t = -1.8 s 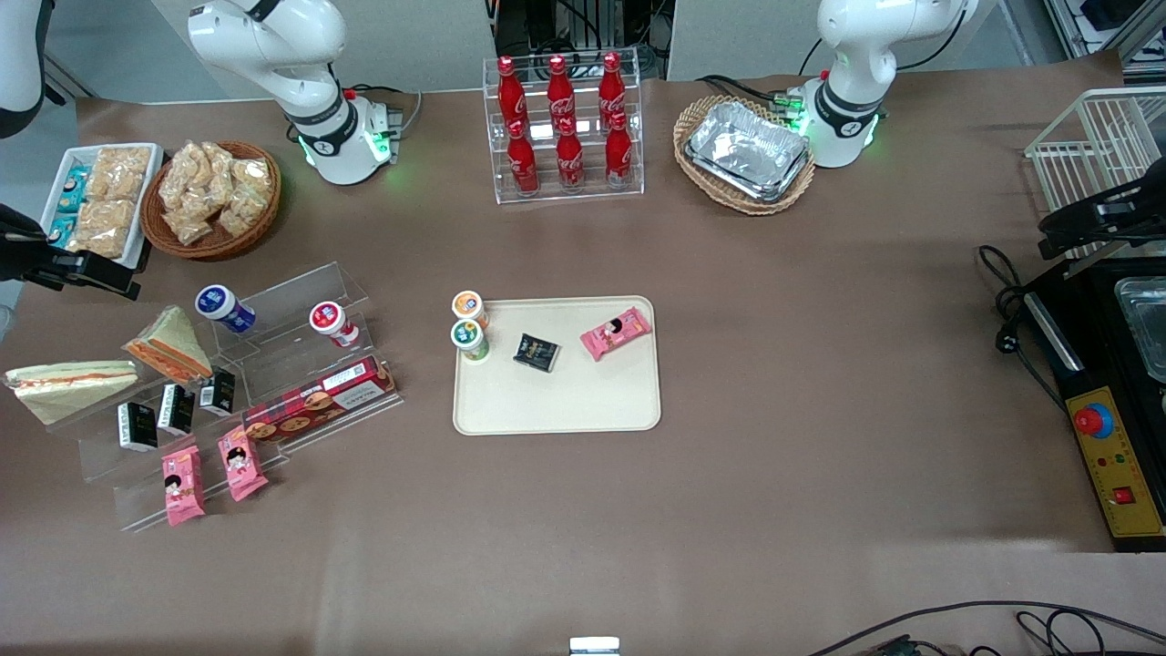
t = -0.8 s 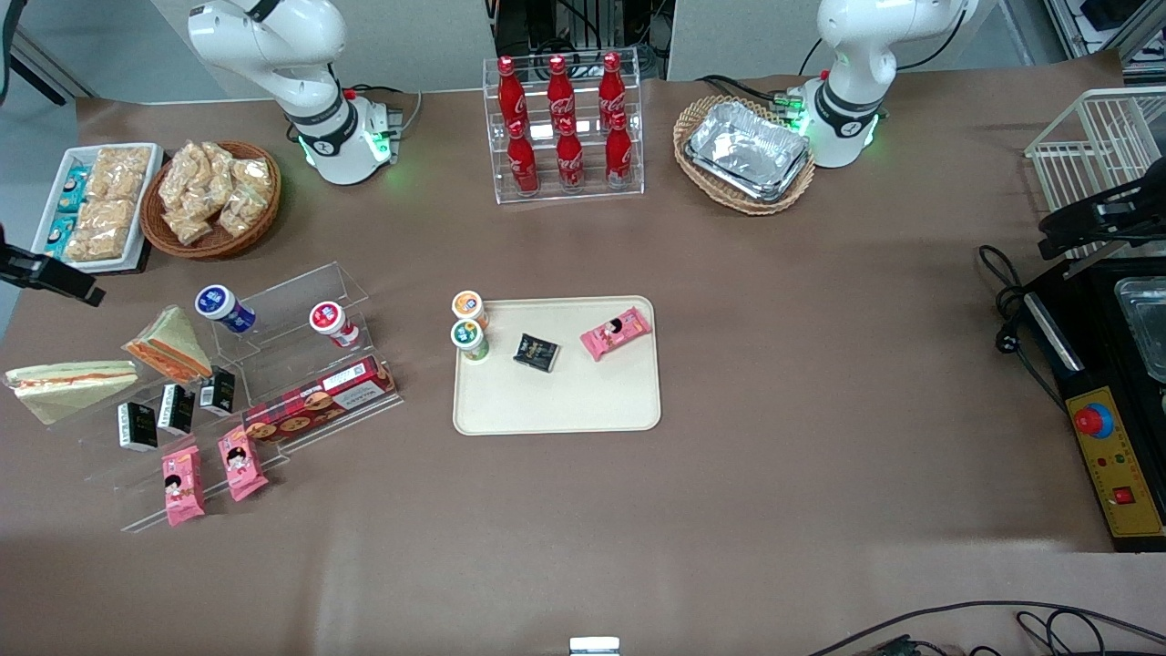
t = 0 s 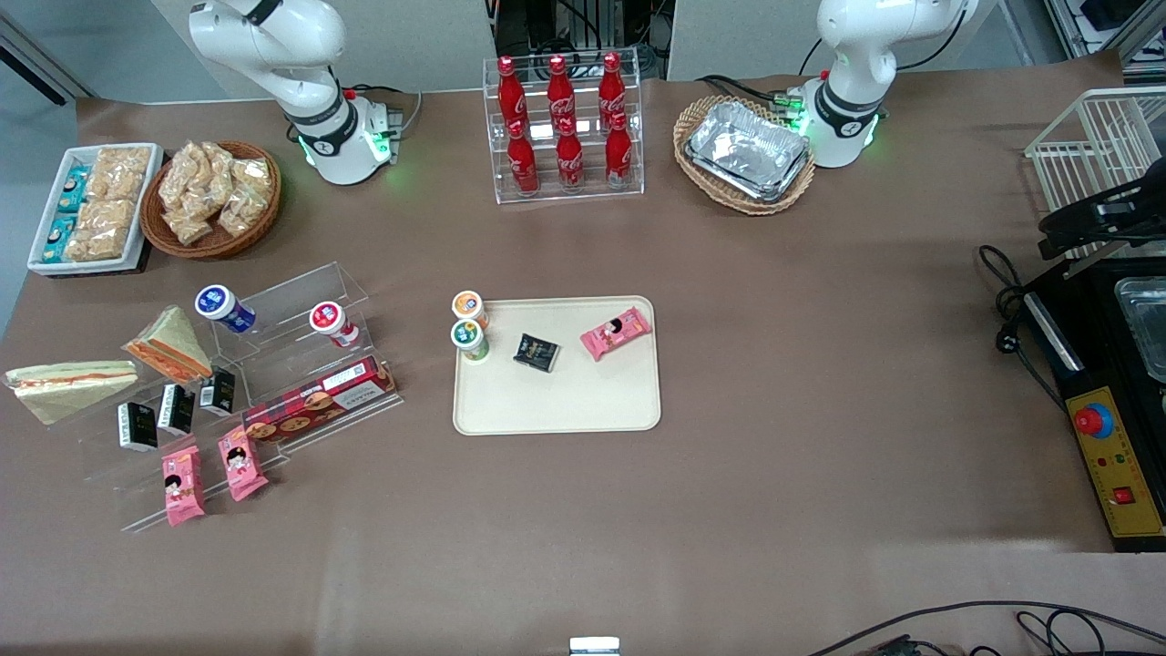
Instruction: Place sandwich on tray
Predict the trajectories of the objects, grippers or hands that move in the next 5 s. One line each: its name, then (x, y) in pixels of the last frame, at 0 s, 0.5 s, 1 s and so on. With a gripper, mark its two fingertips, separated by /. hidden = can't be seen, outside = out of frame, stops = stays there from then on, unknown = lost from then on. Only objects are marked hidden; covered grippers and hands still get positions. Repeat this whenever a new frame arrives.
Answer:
wrapped white triangular sandwich: (69, 388) (69, 388) (69, 388) (69, 388) (69, 388) (69, 388) (70, 388) (59, 377) (27, 348) (53, 342) (187, 347)
left gripper: outside outside outside outside (35, 354)/(36, 410) (48, 355)/(50, 411) (53, 363)/(60, 405) (53, 372)/(66, 395) outside (31, 328)/(44, 343) (156, 328)/(167, 352)

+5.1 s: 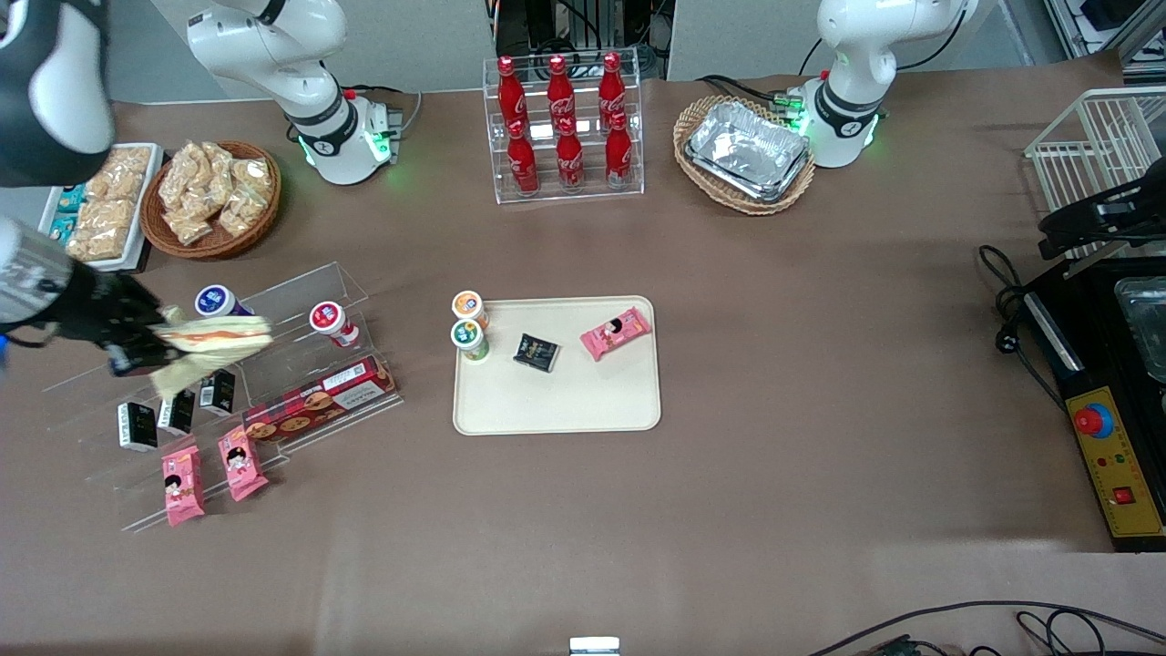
wrapped white triangular sandwich: (206, 348) (295, 373) (383, 399) (469, 423) (508, 431) (537, 416) (559, 398) (557, 407) (551, 417) stops
left gripper: (175, 328)/(186, 354) (266, 358)/(270, 383) (357, 389)/(353, 413) (445, 418)/(435, 441) (489, 424)/(483, 448) (525, 410)/(523, 433) (547, 394)/(545, 416) (543, 403)/(541, 425) (536, 412)/(534, 438) (533, 404)/(532, 450) (477, 394)/(486, 438)

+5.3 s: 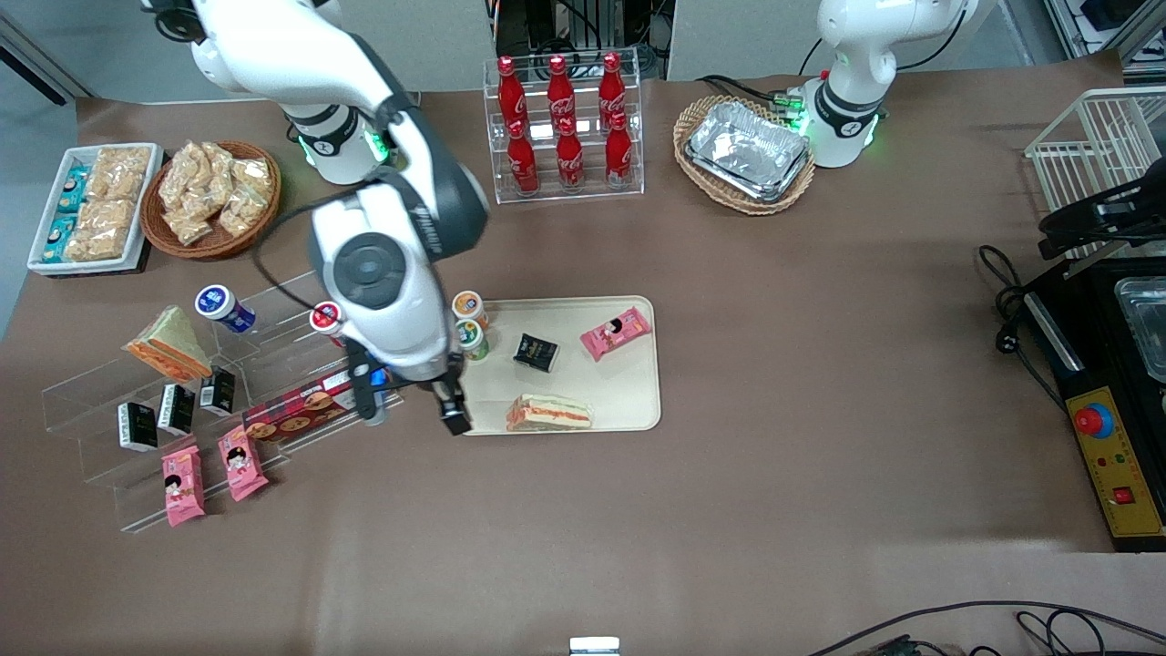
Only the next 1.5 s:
left gripper: (444, 388)/(459, 432) (361, 390)/(383, 444) (269, 393)/(303, 431) (184, 380)/(197, 407)

